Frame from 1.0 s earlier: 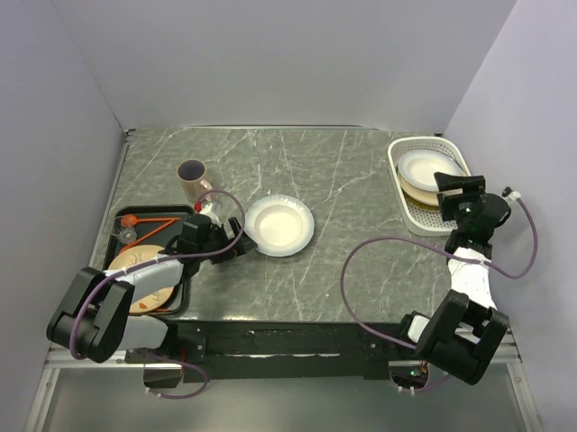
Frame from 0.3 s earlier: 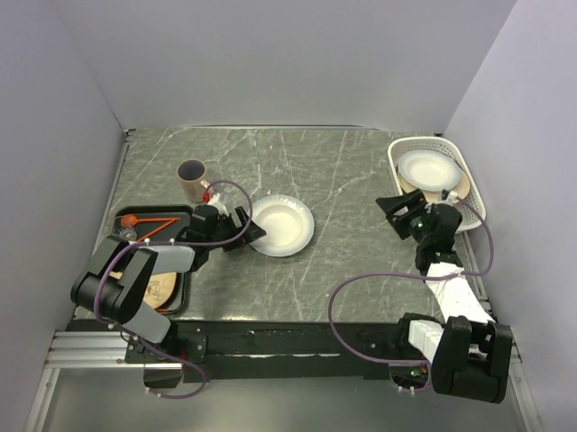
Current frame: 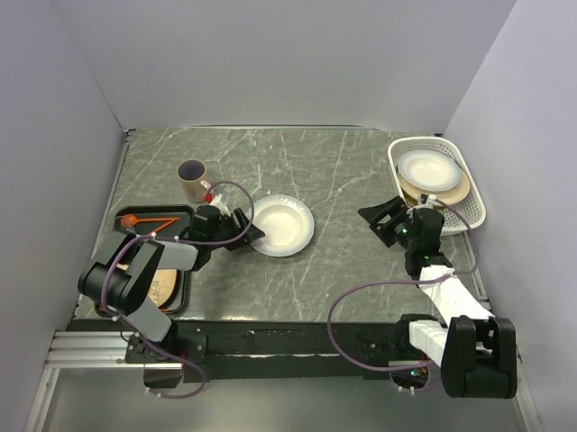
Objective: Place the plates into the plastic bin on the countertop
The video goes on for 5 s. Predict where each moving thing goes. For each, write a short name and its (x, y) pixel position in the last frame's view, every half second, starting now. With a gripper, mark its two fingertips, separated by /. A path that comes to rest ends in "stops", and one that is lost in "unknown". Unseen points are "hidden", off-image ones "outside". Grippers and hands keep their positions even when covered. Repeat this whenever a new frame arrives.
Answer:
white paper plate: (279, 225) (283, 226) (285, 227) (288, 238) (293, 246) (292, 246) (291, 246) (292, 251) (301, 246) (325, 222) (357, 187)
robot's left gripper: (251, 239)/(264, 234) (264, 231)/(264, 231) (264, 233)/(264, 232) (265, 242)/(266, 242) (269, 248)/(270, 248) (267, 248)/(267, 247) (267, 248)/(268, 247) (260, 249)/(276, 244) (258, 244)/(275, 239) (257, 240)/(273, 237) (255, 245)/(272, 241)
robot's right gripper: (361, 210)/(371, 224) (340, 224)/(351, 237) (331, 232)/(343, 245) (324, 233)/(335, 245) (316, 241)/(325, 250) (316, 247)/(316, 247) (317, 247)/(317, 247) (317, 249)/(317, 250) (326, 245)/(326, 246) (352, 228)/(352, 228) (383, 194)/(383, 195)

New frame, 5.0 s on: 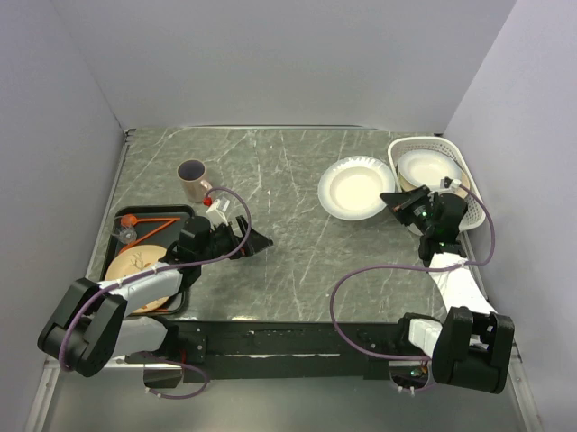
white paper plate: (356, 187) (389, 176) (411, 167) (418, 163) (427, 161) (436, 160) (430, 163) stops
robot's right gripper: (382, 194)/(383, 195) (415, 186)/(415, 187) (435, 179)/(435, 180) (443, 178)/(443, 179) (454, 172)/(453, 172) (457, 175)/(456, 176) (450, 178)/(450, 180) (447, 178)/(446, 188) (449, 174)/(448, 192) (451, 172)/(451, 195) (430, 191)/(438, 214)

